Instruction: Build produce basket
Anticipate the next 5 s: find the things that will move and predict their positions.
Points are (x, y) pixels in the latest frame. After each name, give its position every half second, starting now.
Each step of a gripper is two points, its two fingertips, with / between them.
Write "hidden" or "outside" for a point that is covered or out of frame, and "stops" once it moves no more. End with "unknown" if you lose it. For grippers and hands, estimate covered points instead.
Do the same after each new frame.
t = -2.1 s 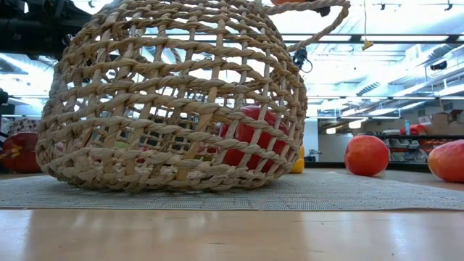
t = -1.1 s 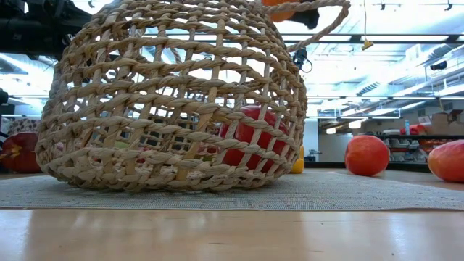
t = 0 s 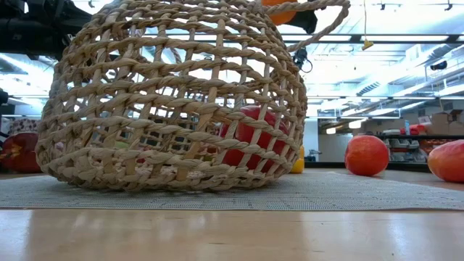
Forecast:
orange fruit: (278, 7) hidden hidden hidden hidden (253, 3) (234, 7) (224, 13) (215, 19) (202, 12) (194, 45)
robot's right gripper: outside/(272, 19) outside outside outside outside outside/(251, 7) outside/(237, 17) outside/(226, 18) (206, 6)/(206, 31) (207, 17)/(200, 15) (184, 59)/(177, 55)

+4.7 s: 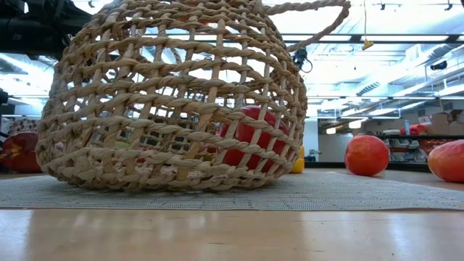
orange fruit: (196, 7) (192, 71) (199, 123) (202, 145) (201, 147) stops
robot's right gripper: (192, 17)/(191, 12) (192, 77)/(183, 71) (203, 69)/(196, 71) (236, 21)/(244, 27) (274, 65)/(284, 71) (276, 96)/(286, 101) (277, 113)/(288, 121) (274, 121)/(286, 130) (254, 123)/(266, 129) (252, 114)/(264, 119) (250, 126)/(264, 131)

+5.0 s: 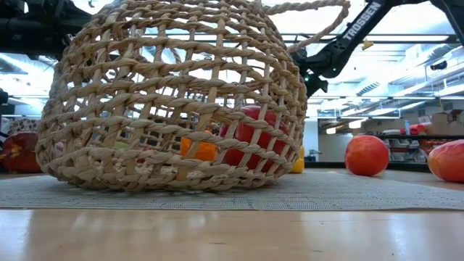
dark red fruit: hidden hidden hidden hidden hidden (262, 59) (257, 28) (264, 14) (265, 9) (265, 6) (260, 1)
robot's right gripper: (250, 126)/(264, 131) (251, 143)/(265, 146) (259, 150)/(273, 153) (261, 149)/(273, 152) (259, 106)/(271, 114) (253, 34)/(259, 54) (249, 15)/(255, 39) outside/(253, 12) outside/(253, 8) outside/(255, 0) outside

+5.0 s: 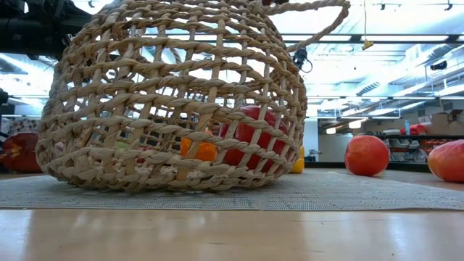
dark red fruit: (260, 1) hidden hidden hidden (214, 8) (207, 17) (210, 50) (215, 87) (222, 133) (224, 138) (227, 142)
robot's right gripper: outside outside/(230, 1) outside outside outside/(235, 8) outside/(225, 13) (190, 24)/(200, 50) (206, 75)/(204, 89) (211, 78)/(208, 91) (215, 26)/(216, 43) (262, 44)/(268, 55)

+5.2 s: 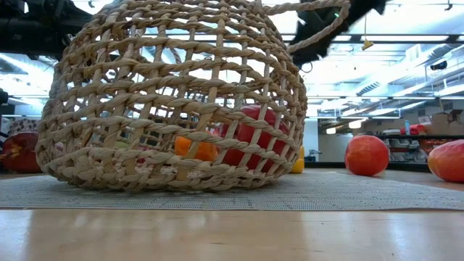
yellow bell pepper: (292, 158) (292, 158) (292, 158) (292, 158) hidden hidden (287, 31) hidden hidden hidden hidden
robot's right gripper: (282, 57)/(289, 66) (305, 108)/(314, 114) (291, 119)/(296, 126) (286, 152)/(292, 153) (283, 152)/(289, 153) (279, 113)/(285, 116) (291, 29)/(295, 43) outside/(290, 3) (259, 10)/(266, 12) (265, 22)/outside (263, 26)/outside

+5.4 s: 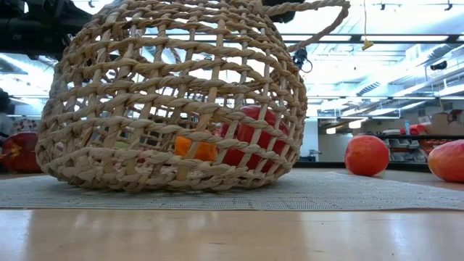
yellow bell pepper: (225, 3) (224, 10) (224, 16) (199, 34) (192, 71) (203, 105) (180, 104) (131, 133) (122, 138) stops
robot's right gripper: (247, 20)/(255, 10) (242, 4)/(241, 31) outside/(240, 20) (212, 20)/(215, 54) (209, 75)/(208, 93) (224, 87)/(215, 102) (209, 81)/(205, 98) (219, 53)/(220, 62) (272, 40)/(276, 48) (345, 64)/(350, 71) (397, 87)/(408, 99)

